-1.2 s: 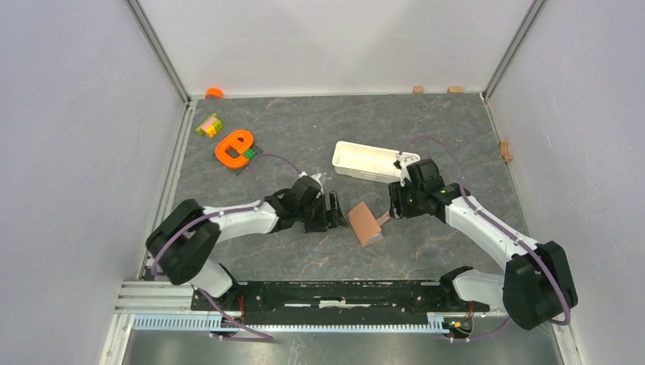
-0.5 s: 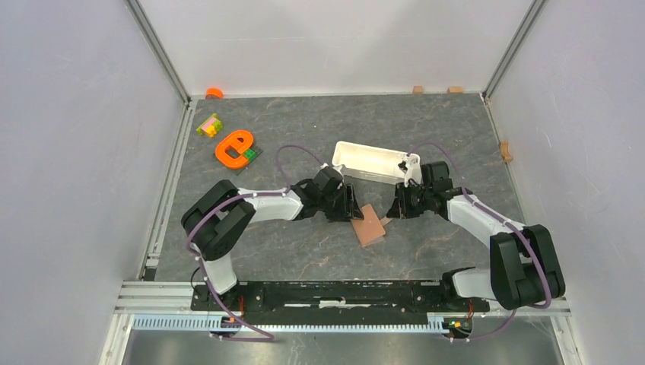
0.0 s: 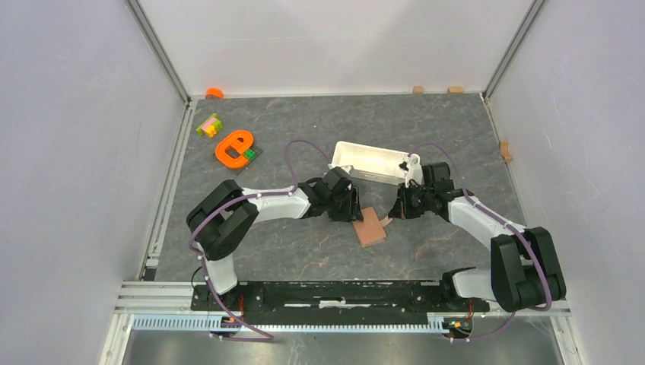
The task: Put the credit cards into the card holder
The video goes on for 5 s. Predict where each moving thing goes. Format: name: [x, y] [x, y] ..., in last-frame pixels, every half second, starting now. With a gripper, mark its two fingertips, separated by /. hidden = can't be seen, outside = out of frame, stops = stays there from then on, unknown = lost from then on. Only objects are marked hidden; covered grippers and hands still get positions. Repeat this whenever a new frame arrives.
robot's left gripper: [351, 220]/[362, 220] [352, 220]/[362, 221] [353, 220]/[362, 221] [354, 220]/[361, 221] [354, 220]/[362, 221] [355, 220]/[362, 221] [355, 220]/[362, 221] [355, 220]/[362, 221] [354, 219]/[360, 219] [324, 202]/[345, 200] [253, 167]/[278, 158]
robot's right gripper: [389, 214]/[389, 214] [379, 218]/[379, 218] [373, 220]/[373, 220] [371, 219]/[371, 219] [371, 220]/[371, 220] [370, 221]/[370, 221] [371, 223]/[371, 223] [371, 223]/[371, 223] [367, 224]/[367, 224] [361, 220]/[364, 219] [381, 189]/[402, 186]

